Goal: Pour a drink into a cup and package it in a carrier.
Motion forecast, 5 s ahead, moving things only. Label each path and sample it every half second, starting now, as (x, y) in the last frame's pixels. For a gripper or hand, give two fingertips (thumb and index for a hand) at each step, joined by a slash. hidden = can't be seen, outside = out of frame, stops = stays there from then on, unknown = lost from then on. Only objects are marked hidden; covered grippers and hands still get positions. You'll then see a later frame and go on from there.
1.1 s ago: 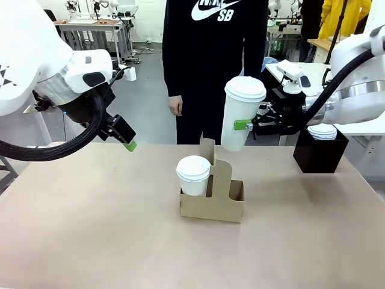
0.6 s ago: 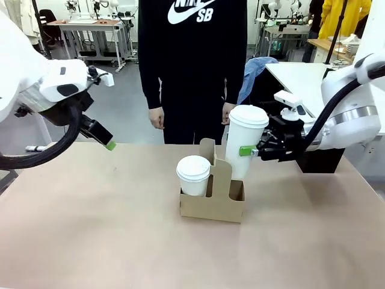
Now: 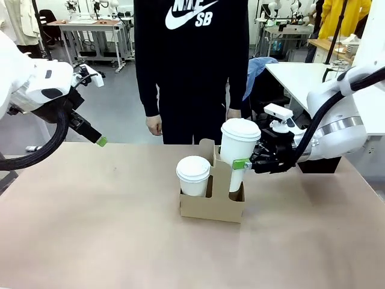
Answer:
white lidded paper cup: (238, 154) (238, 164) (237, 173) (236, 177) (236, 181) (235, 185) stops
right gripper: (233, 164)/(239, 147) (233, 176)/(238, 158) (233, 185)/(236, 167) (240, 189)/(239, 167) (247, 193)/(243, 168) (254, 197)/(246, 169) (274, 189)/(271, 166) (295, 181)/(296, 163) (315, 173)/(321, 161) stops
hand on the left: (160, 132)/(158, 135) (181, 140)/(179, 144) (177, 144)/(174, 149) (177, 146)/(174, 150) (177, 147)/(174, 152) (177, 149)/(173, 153) (180, 147)/(177, 151) (184, 146)/(180, 150) (187, 144)/(183, 148) (205, 135)/(203, 141) (220, 143)/(210, 154)
hand on the right: (229, 124)/(231, 128) (247, 132)/(250, 135) (248, 140)/(251, 143) (251, 141)/(253, 144) (253, 142)/(256, 145) (255, 143)/(258, 146) (254, 143)/(257, 146) (253, 143)/(257, 146) (253, 143)/(256, 146) (255, 142)/(258, 145) (256, 141)/(259, 145)

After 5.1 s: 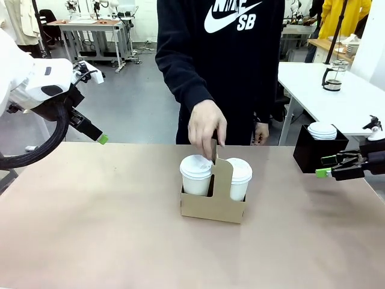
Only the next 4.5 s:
white lidded paper cup: (235, 185) (230, 173) (227, 139) (246, 115) (279, 88) (316, 80) (335, 81) (343, 81) stops
white lidded paper cup: (197, 182) (194, 174) (206, 144) (245, 119) (295, 89) (336, 78) (352, 79) (359, 81) stops
brown cardboard cup carrier: (214, 189) (210, 179) (214, 147) (245, 118) (287, 90) (326, 79) (343, 79) (350, 80) stops
hand on the left: (223, 145)/(211, 157) (220, 142)/(215, 150) (229, 108)/(227, 114) (255, 85)/(253, 89) (293, 61)/(295, 65) (338, 50)/(339, 53) (358, 53)/(360, 55) (354, 64)/(355, 66) (303, 99)/(300, 104) (276, 115)/(273, 119)
hand on the right: (256, 141)/(259, 144) (250, 132)/(252, 136) (242, 126)/(244, 129) outside (239, 99)/(236, 104) outside outside outside outside outside

